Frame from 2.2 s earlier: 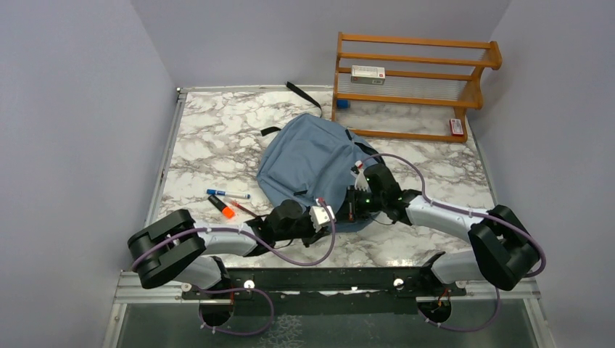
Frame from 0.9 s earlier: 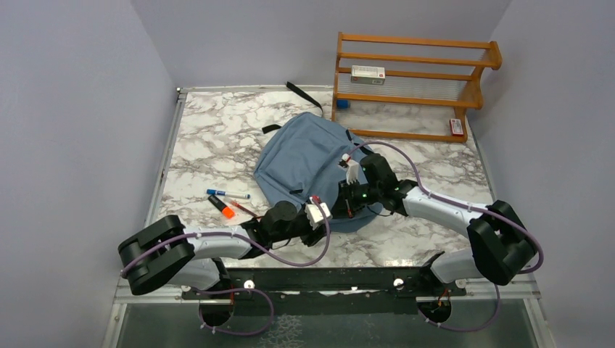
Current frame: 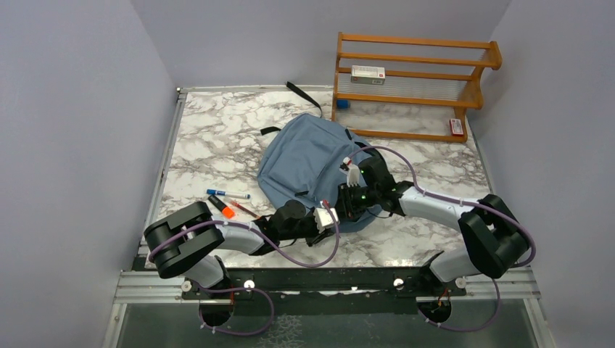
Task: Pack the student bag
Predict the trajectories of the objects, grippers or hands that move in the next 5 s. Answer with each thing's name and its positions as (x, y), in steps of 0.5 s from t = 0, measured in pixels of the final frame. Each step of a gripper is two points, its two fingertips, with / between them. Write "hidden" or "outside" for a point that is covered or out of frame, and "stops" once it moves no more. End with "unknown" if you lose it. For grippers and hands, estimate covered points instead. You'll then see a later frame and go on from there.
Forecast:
robot's left gripper: (333, 227)/(335, 233) (333, 228)/(335, 234) (333, 228)/(335, 235) (328, 211)/(335, 231) (315, 198)/(322, 219) (331, 199)/(331, 216) (330, 215)/(329, 219) (327, 217)/(327, 217) (315, 218)/(315, 218) (307, 214)/(307, 214) (315, 204)/(317, 223)
robot's right gripper: (329, 219)/(332, 218) (331, 220)/(334, 219) (333, 217)/(333, 217) (334, 207)/(334, 207) (340, 206)/(340, 206) (347, 210)/(347, 210) (351, 211)/(351, 211) (366, 206)/(366, 206) (373, 193)/(373, 193) (380, 178)/(380, 178) (364, 173)/(364, 173)

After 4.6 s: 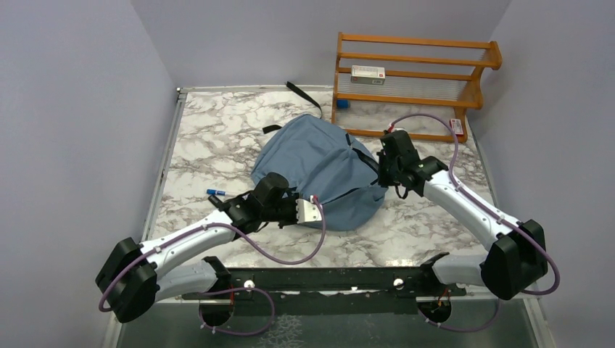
blue backpack: (317, 172) (318, 172) (315, 172) (314, 172) (311, 173) (307, 175) (304, 176) (300, 177) stops
robot's left gripper: (305, 213)/(305, 213) (323, 197)/(326, 218) (349, 192)/(354, 215) (348, 196)/(349, 198) (337, 210)/(337, 210) (327, 217)/(327, 217) (321, 209)/(328, 225) (338, 190)/(351, 211) (344, 196)/(355, 211) (337, 210)/(339, 212) (335, 215)/(335, 215)
robot's right gripper: (382, 177)/(382, 177) (361, 176)/(361, 176) (357, 180)/(357, 180) (359, 181)/(359, 181) (376, 176)/(376, 176) (379, 164)/(379, 164) (370, 150)/(370, 150) (353, 164)/(353, 164) (348, 177)/(348, 177) (348, 177)/(348, 177) (351, 166)/(351, 166)

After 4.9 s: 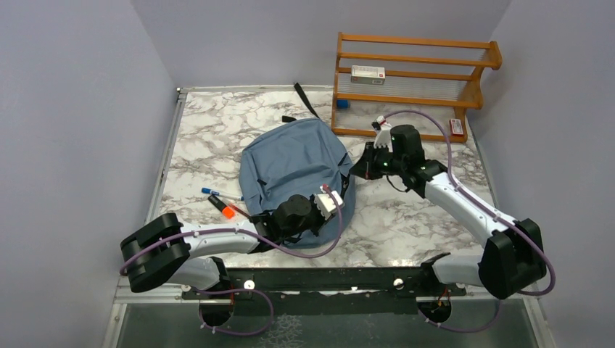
robot's left gripper: (335, 214)/(335, 214) (335, 216)/(335, 216) (338, 220)/(338, 220) (339, 237)/(339, 237) (339, 238)/(339, 238) (340, 239)/(340, 239) (340, 239)/(340, 239) (340, 239)/(340, 239) (341, 237)/(341, 237) (357, 205)/(364, 231) (311, 151)/(334, 166)
robot's right gripper: (352, 169)/(352, 169) (347, 158)/(347, 158) (354, 150)/(354, 150) (357, 128)/(357, 128) (351, 157)/(363, 161) (342, 174)/(352, 181) (343, 174)/(345, 176) (345, 168)/(345, 168) (340, 163)/(340, 163) (351, 136)/(353, 136) (361, 131)/(369, 132)

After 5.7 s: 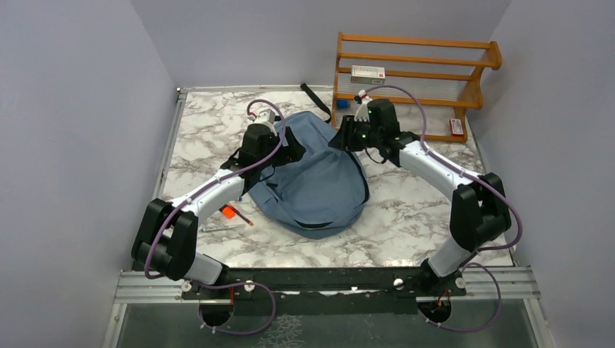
robot's left gripper: (283, 153)/(303, 148) (247, 166)/(267, 152) (240, 172)/(259, 159) (245, 171)/(264, 160) (249, 169)/(269, 161) (253, 166)/(273, 162) (267, 156)/(287, 158) (284, 153)/(303, 159) (282, 156)/(300, 161) (282, 155)/(299, 161) (291, 158)/(309, 169)
robot's right gripper: (329, 144)/(337, 144) (293, 161)/(301, 156) (293, 160)/(299, 156) (306, 173)/(311, 171) (303, 172)/(312, 170) (296, 164)/(305, 163) (305, 161)/(315, 160) (315, 161)/(327, 162) (305, 157)/(318, 162) (315, 167)/(315, 167) (316, 168)/(316, 168)

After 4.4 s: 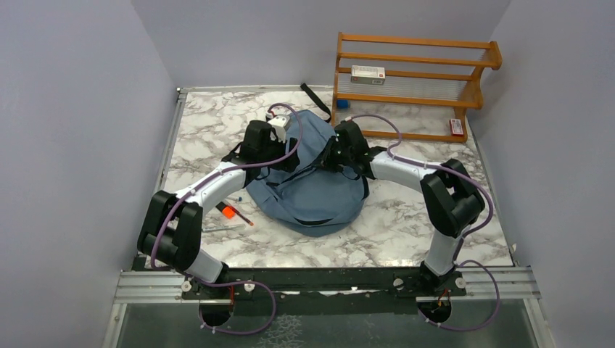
robot's left gripper: (282, 156)/(299, 161) (289, 157)/(307, 167) (285, 156)/(303, 166) (290, 157)/(308, 168) (299, 159)/(307, 165) (303, 161)/(303, 161) (300, 160)/(300, 160) (303, 155)/(303, 155) (301, 150)/(301, 150) (292, 152)/(304, 162) (288, 155)/(307, 172)

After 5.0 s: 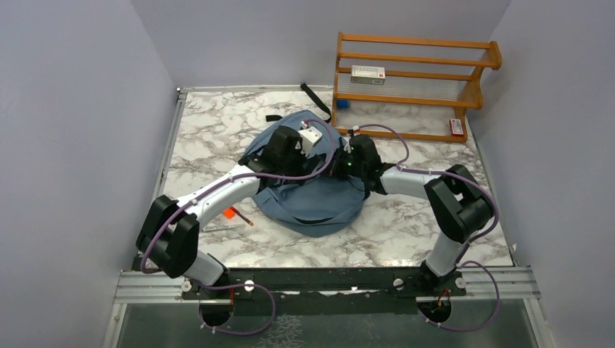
robot's left gripper: (288, 155)/(307, 172) (284, 157)/(286, 158) (282, 162)/(282, 162) (286, 143)/(286, 143) (279, 136)/(291, 143) (236, 153)/(257, 148) (209, 187)/(225, 173) (224, 193)/(235, 180) (227, 199)/(237, 186) (232, 196)/(235, 191) (231, 182)/(233, 180)
robot's right gripper: (318, 172)/(318, 172) (317, 174)/(318, 174) (317, 179)/(317, 179) (315, 169)/(315, 169) (312, 166)/(316, 166) (316, 162)/(322, 161) (320, 170)/(326, 169) (322, 171)/(328, 170) stops

